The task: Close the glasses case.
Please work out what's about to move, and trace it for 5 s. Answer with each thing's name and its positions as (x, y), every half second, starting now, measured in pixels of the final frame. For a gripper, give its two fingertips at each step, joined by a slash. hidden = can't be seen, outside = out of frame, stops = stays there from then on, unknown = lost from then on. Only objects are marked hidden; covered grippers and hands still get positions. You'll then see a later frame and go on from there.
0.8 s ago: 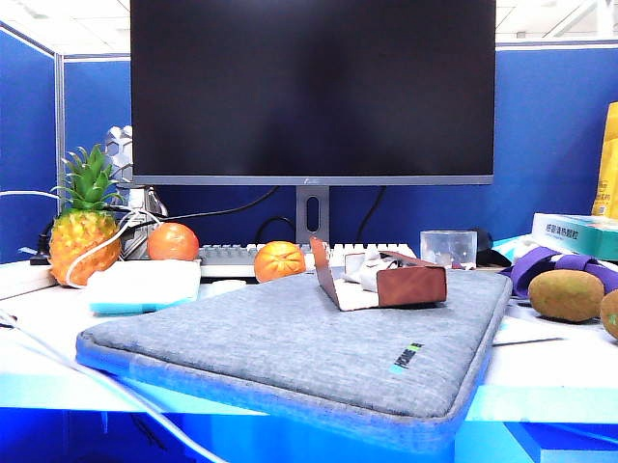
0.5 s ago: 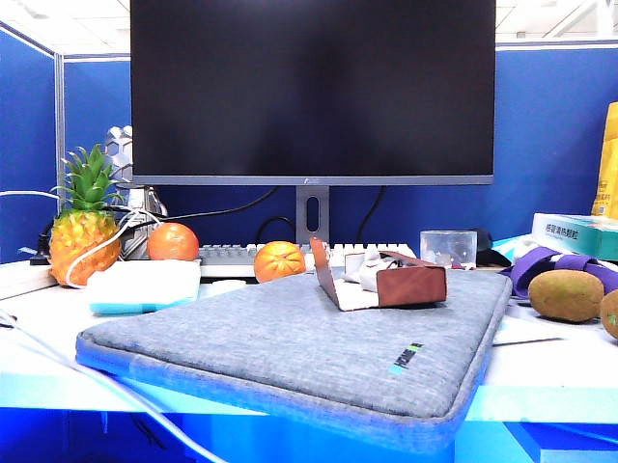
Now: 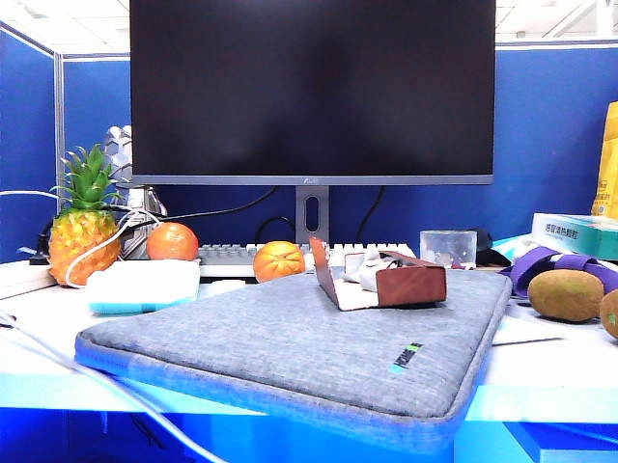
left gripper: outside outside (80, 61)/(145, 30) (148, 128)/(206, 105) (215, 194)/(268, 179) (245, 237)/(295, 228) (271, 245)/(321, 241) (368, 190)/(423, 175) (257, 181)/(309, 196) (252, 228)/(303, 251) (290, 239)/(342, 256)
right gripper: outside outside outside outside (454, 143)/(445, 131) (479, 154)/(473, 145) (501, 163)/(496, 156) (502, 165)/(497, 158) (505, 173)/(501, 166) stops

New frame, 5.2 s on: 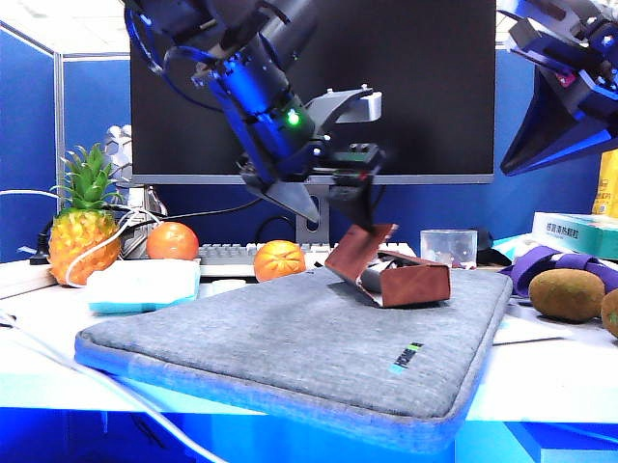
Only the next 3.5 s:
brown leather glasses case: (389, 271) (411, 278) stops
left gripper: (318, 222)/(371, 231) (349, 235)/(404, 238) (273, 23)/(325, 13) outside outside (0, 95)/(87, 73) (0, 156)/(95, 139) (0, 201)/(67, 186)
right gripper: (506, 175)/(501, 168) (505, 175)/(500, 168) (504, 139)/(499, 132) outside outside outside outside outside

